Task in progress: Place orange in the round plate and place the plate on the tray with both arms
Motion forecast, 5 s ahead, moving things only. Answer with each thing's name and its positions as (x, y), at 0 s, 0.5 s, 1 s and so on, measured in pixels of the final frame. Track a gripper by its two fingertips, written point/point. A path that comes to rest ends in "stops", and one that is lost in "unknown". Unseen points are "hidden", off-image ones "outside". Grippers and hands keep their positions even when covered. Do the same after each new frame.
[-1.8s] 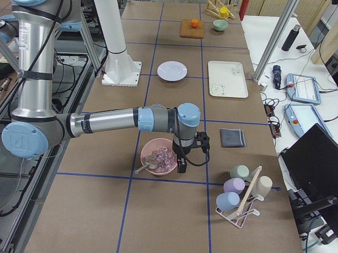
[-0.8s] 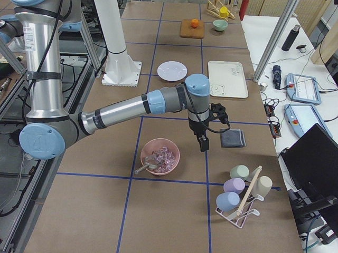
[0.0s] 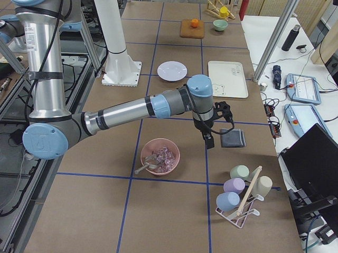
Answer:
orange: (194, 23) (194, 23) (194, 23) (194, 23) (194, 23) (196, 22) (199, 20) (193, 31) (185, 48) (177, 63) (172, 71)
robot's left gripper: outside (201, 7)/(198, 11) (198, 16)/(195, 21) (196, 19)/(194, 24) (195, 22)/(192, 26) (195, 24)/(193, 27) (198, 22)/(196, 25) (200, 23)/(199, 27) (188, 43)/(188, 48) (174, 62)/(174, 68) (171, 70)/(171, 76)
robot's right gripper: (203, 132)/(209, 148) (203, 120)/(205, 136) (200, 119)/(201, 134) (199, 120)/(200, 135) (198, 120)/(200, 135) (199, 120)/(200, 136) (199, 120)/(200, 136) (199, 119)/(200, 135) (198, 110)/(198, 125) (198, 105)/(197, 120) (197, 105)/(197, 120)

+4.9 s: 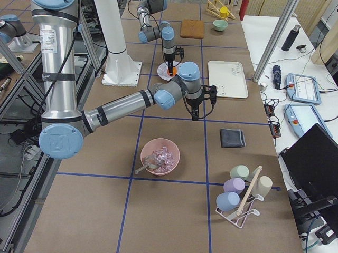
robot's left gripper: (171, 70)/(171, 76) (172, 68)/(172, 75) (185, 46)/(183, 53) (201, 17)/(198, 23) (200, 4)/(198, 10) outside outside stops
robot's right gripper: (197, 105)/(197, 120) (197, 105)/(197, 120) (197, 99)/(196, 113) (196, 85)/(192, 99) (187, 73)/(182, 86) (170, 68)/(165, 80) (164, 70)/(159, 79) (162, 77)/(160, 81) (162, 76)/(160, 81) (164, 77)/(162, 81) (166, 76)/(164, 80)

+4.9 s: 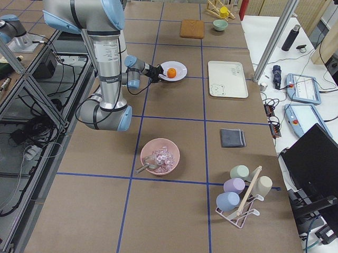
orange: (172, 73) (172, 72) (174, 69) (185, 64) (198, 59) (211, 55) (220, 62) (226, 68) (232, 74) stops
white round plate: (172, 71) (173, 70) (174, 68) (185, 64) (196, 59) (209, 55) (218, 63) (223, 69) (228, 75) stops
robot's right gripper: (166, 76)/(164, 81) (166, 77)/(165, 79) (169, 72)/(168, 74) (174, 67)/(174, 68) (186, 58)/(186, 58) (202, 59)/(201, 59) (220, 66)/(220, 66) (223, 70)/(222, 71) (219, 65)/(213, 72) (213, 65)/(206, 76) (213, 82)/(210, 92)

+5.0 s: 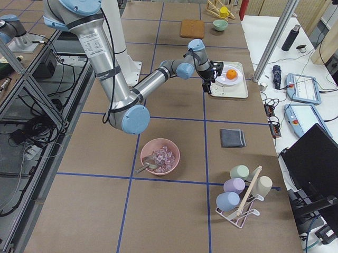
robot's right gripper: (214, 83)/(210, 94) (213, 115)/(215, 128) (197, 146)/(203, 162) (189, 152)/(194, 169) (182, 159)/(186, 178) (177, 163)/(179, 182) stops

